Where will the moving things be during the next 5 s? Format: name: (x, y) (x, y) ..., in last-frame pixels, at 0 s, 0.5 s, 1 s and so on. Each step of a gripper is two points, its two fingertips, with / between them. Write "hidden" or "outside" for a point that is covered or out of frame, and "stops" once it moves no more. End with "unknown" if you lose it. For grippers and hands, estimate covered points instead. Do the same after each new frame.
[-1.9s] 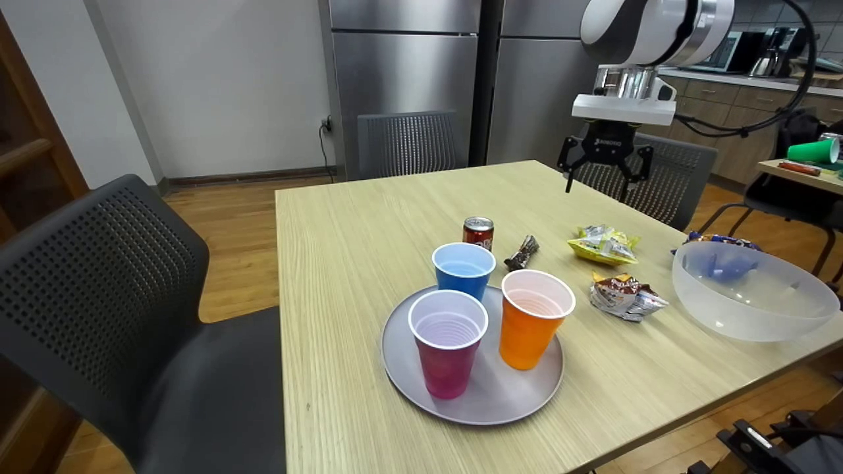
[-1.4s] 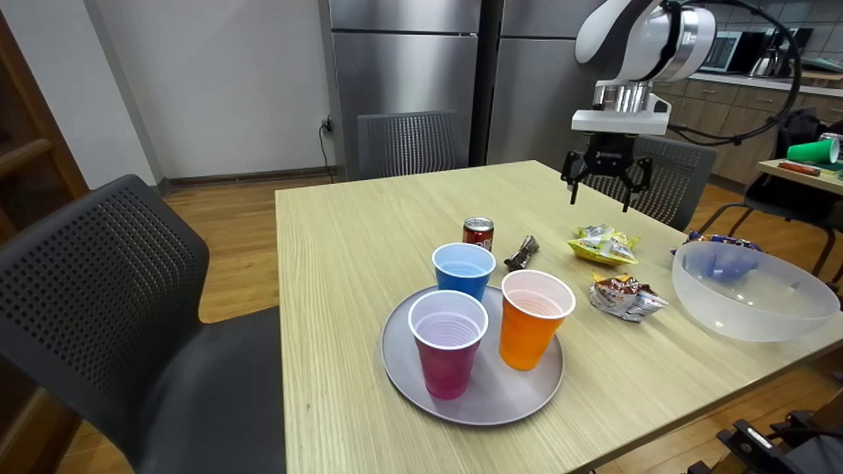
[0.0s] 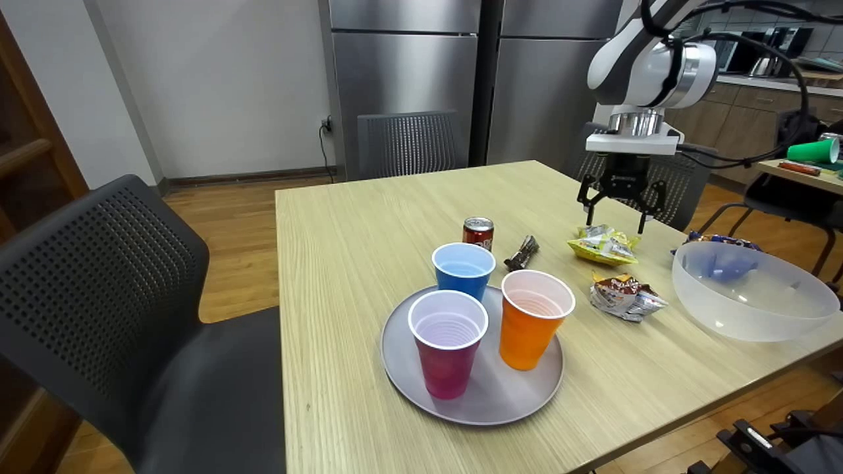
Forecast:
yellow snack bag: (603, 245) (603, 245) (605, 245) (608, 245) (606, 232) (603, 219) (603, 208) (629, 212) (659, 219) (688, 227) (712, 240)
gripper: (639, 234)/(591, 227) (636, 238)/(591, 231) (619, 241)/(601, 238) (608, 239)/(608, 239) (601, 232)/(601, 232) (597, 209)/(597, 209) (603, 199)/(603, 198) (629, 203)/(628, 203) (662, 208)/(661, 208) (690, 215)/(690, 215) (713, 227)/(712, 227)

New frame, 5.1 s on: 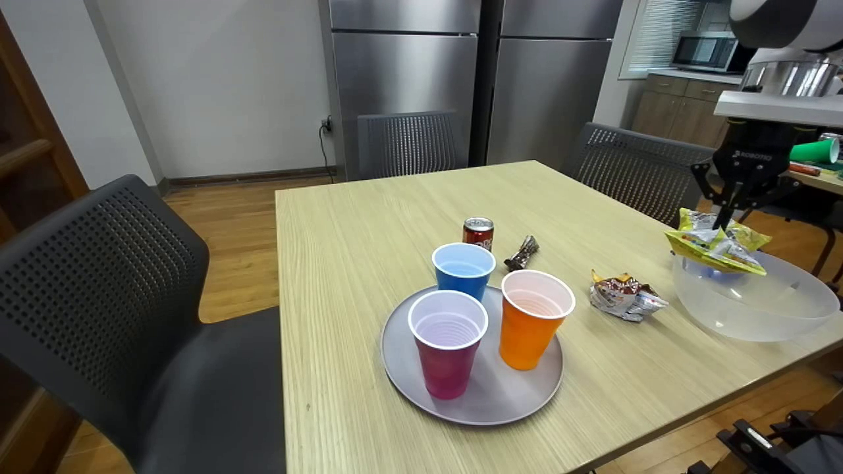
yellow snack bag: (718, 244) (738, 261) (735, 268) (730, 275) (719, 276) stops
translucent plastic bowl: (755, 291) (755, 291) (751, 289) (747, 287) (739, 283) stops
gripper: (719, 231)/(719, 231) (740, 248)/(739, 247) (740, 265)/(739, 265) (730, 269)/(730, 269) (726, 268)/(714, 266) (741, 259)/(691, 251) (754, 240)/(688, 229) (762, 226)/(695, 215) (762, 227)/(695, 215) (745, 226)/(683, 210) (736, 218)/(680, 197)

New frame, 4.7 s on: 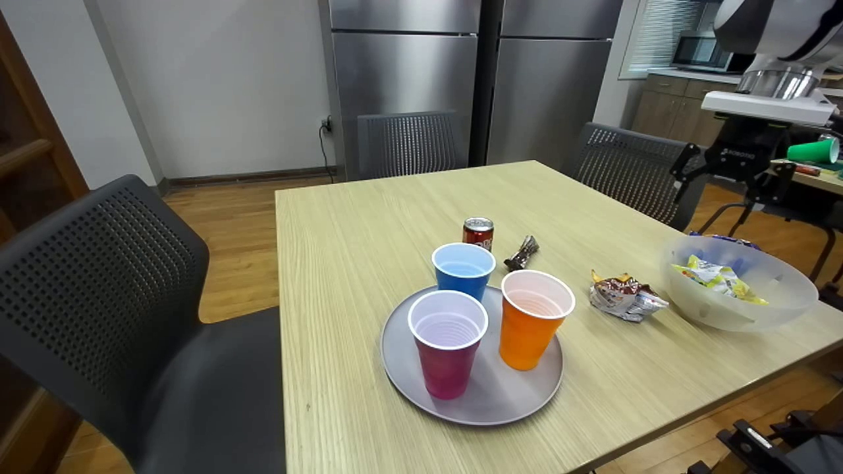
blue snack bag: (719, 257) (719, 257) (719, 257) (719, 257) (719, 257) (719, 257) (719, 257) (718, 257) (710, 252) (705, 241) (700, 229)
gripper: (739, 224)/(679, 206) (735, 214)/(682, 193) (728, 213)/(683, 190) (729, 220)/(687, 197) (733, 231)/(693, 208) (739, 243)/(698, 220) (741, 248)/(701, 225) (729, 248)/(705, 234) (715, 239)/(714, 239) (713, 236)/(713, 236) (706, 221)/(706, 221)

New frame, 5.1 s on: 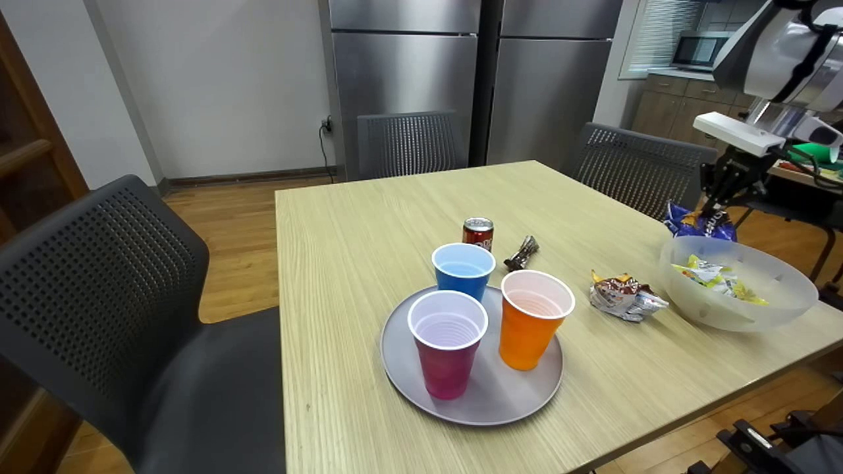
blue snack bag: (699, 228) (694, 207) (698, 190) (709, 200) (718, 212) (718, 232) (718, 243) (720, 247) stops
gripper: (706, 218)/(705, 218) (699, 194)/(699, 194) (705, 176)/(704, 176) (719, 181)/(719, 181) (726, 196)/(726, 196) (725, 216)/(724, 215) (726, 227)/(726, 226) (727, 232)/(726, 231) (728, 234)/(728, 234) (739, 239)/(720, 230) (758, 236)/(708, 212)

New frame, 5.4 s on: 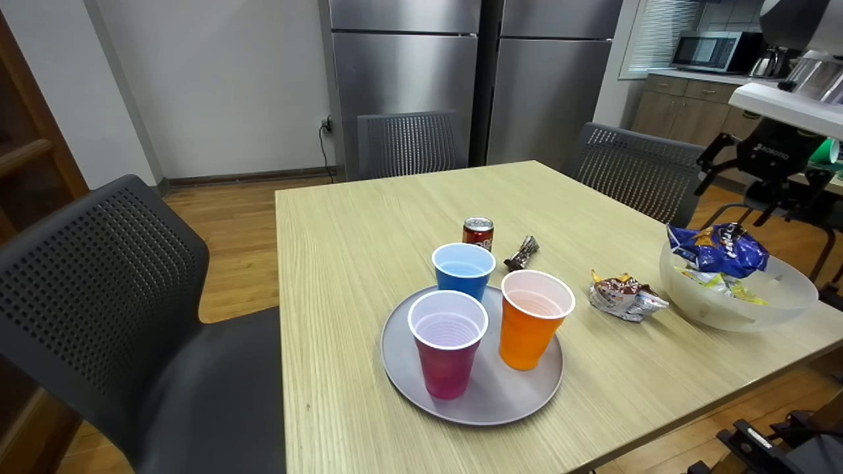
gripper: (756, 224)/(700, 197) (738, 222)/(679, 198) (727, 227)/(664, 205) (730, 233)/(665, 213) (730, 233)/(665, 213) (713, 234)/(650, 212) (690, 242)/(630, 220) (672, 251)/(615, 230) (660, 263)/(605, 242) (653, 273)/(599, 253) (643, 279)/(590, 259)

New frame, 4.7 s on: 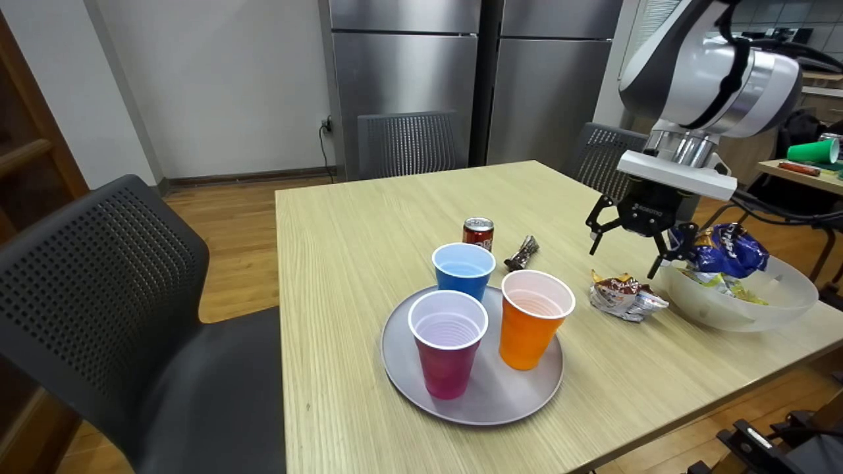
silver and brown snack bag: (627, 298) (627, 298) (625, 298) (618, 296) (605, 292) (596, 288) (588, 273) (582, 239) (594, 214) (628, 204) (652, 203)
gripper: (648, 277)/(595, 256) (641, 281)/(588, 260) (636, 282)/(585, 261) (620, 282)/(590, 269) (602, 275)/(601, 274) (601, 273)/(600, 273) (591, 257)/(591, 257) (588, 224)/(587, 224) (599, 198)/(599, 197) (636, 188)/(636, 187) (675, 185)/(674, 185)

